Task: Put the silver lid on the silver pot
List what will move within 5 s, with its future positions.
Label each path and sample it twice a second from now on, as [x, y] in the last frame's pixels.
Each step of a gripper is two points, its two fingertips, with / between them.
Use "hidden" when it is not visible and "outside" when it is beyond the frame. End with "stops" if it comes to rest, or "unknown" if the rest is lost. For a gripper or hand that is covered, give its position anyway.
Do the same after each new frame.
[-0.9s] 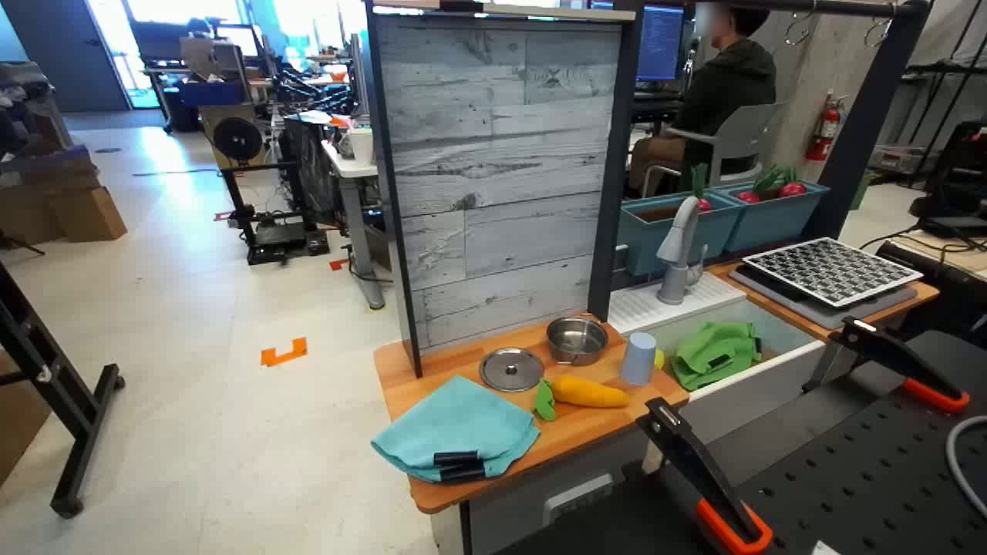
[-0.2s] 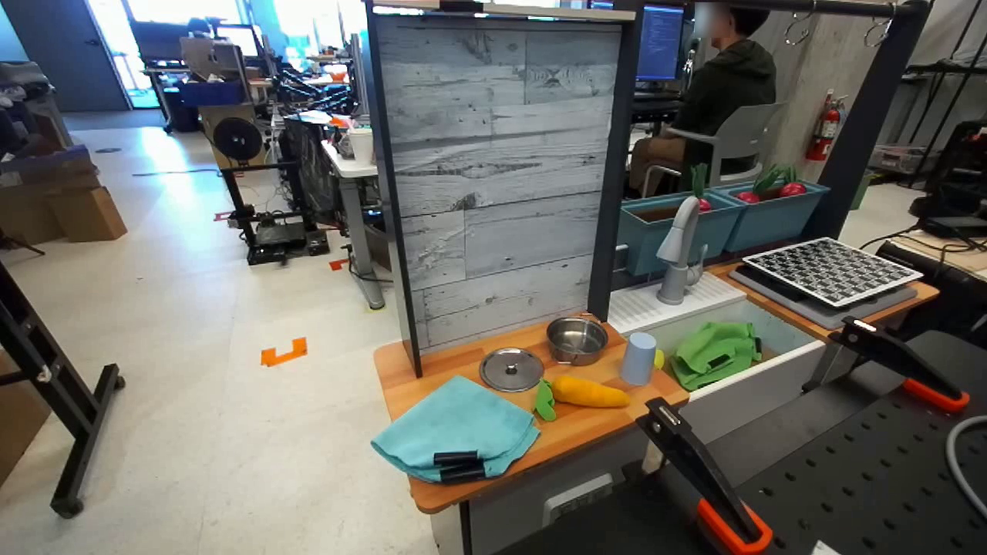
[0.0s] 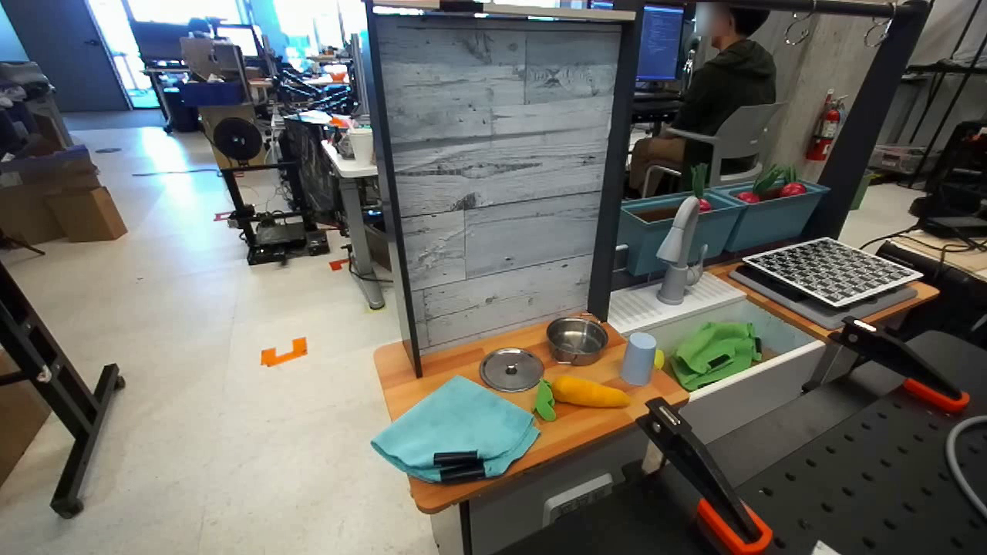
gripper: outside outside [696, 136]/[603, 139] [612, 245]/[534, 250] [562, 308]/[492, 310] [545, 345]/[480, 344] [555, 360]/[495, 356] [548, 367]/[490, 362] [542, 371]/[490, 365] [524, 370]/[503, 368] [519, 364]/[509, 362]

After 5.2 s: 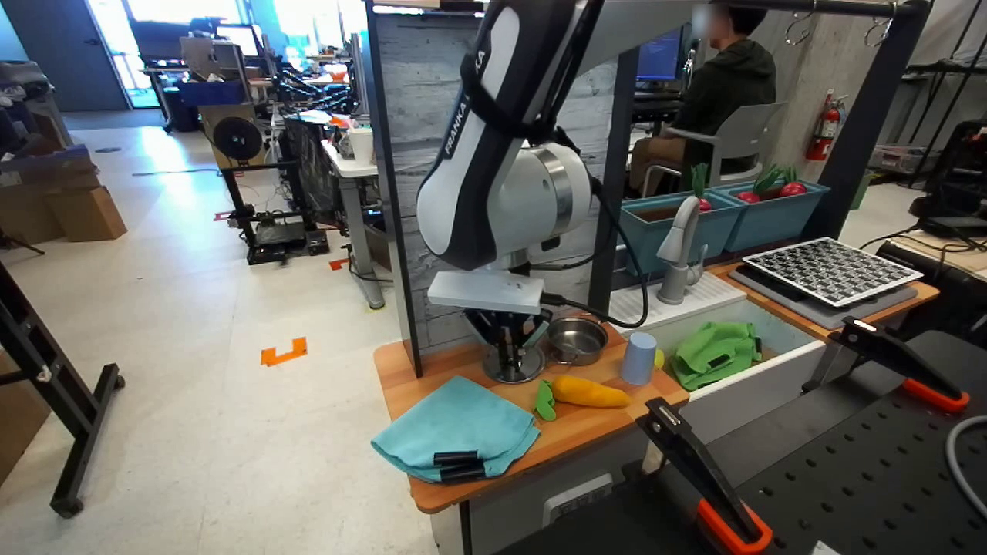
silver lid: [512, 364] [507, 364] [521, 341] [555, 336] [574, 335] [577, 337] [574, 335] [570, 332] stops
gripper: [518, 364]/[507, 363] [513, 364]/[503, 363] [526, 343]/[515, 342] [559, 335]/[548, 334] [581, 334]/[570, 333] [584, 339]/[573, 337] [581, 335]/[567, 333] [592, 334]/[550, 326] [590, 334]/[537, 324] [596, 331]/[534, 326] [608, 321]/[539, 322]

